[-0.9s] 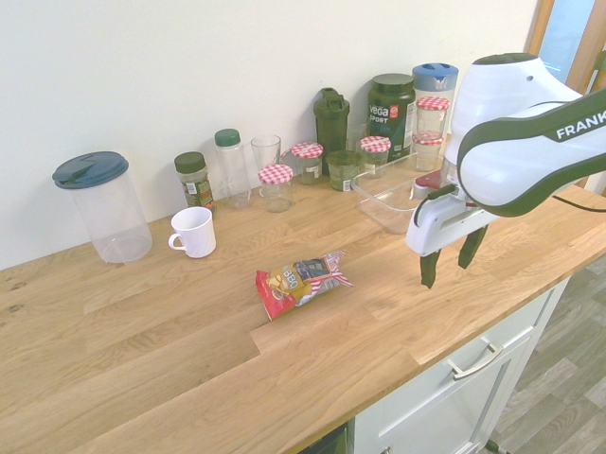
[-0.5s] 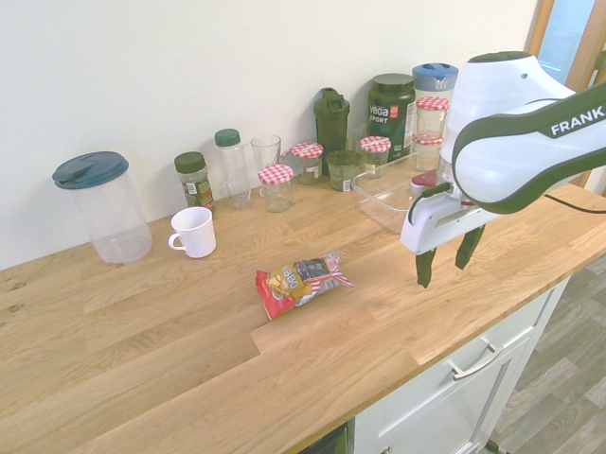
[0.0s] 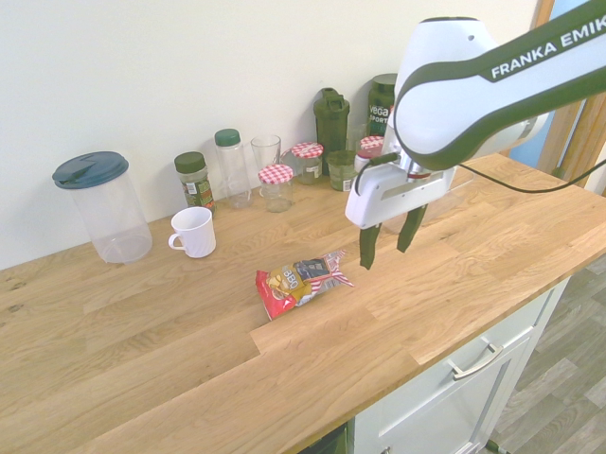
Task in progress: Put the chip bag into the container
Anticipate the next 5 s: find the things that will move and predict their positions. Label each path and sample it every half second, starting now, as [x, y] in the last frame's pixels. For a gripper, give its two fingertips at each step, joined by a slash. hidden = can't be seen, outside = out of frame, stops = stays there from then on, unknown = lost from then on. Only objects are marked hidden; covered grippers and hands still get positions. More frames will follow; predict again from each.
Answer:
BBQ chip bag: [300, 283] [300, 283] [300, 283] [299, 283] [301, 282] [307, 272] [348, 240] [396, 204] [445, 167] [432, 175] [420, 179]
robot gripper: [366, 268]/[401, 251] [332, 281]/[367, 266] [317, 289]/[349, 274] [318, 288]/[342, 273] [326, 281]/[339, 271] [335, 270]/[344, 262] [376, 239]/[384, 232] [424, 204]/[432, 197] [472, 168]/[480, 163] [458, 174]/[466, 168] [446, 177]/[454, 172]

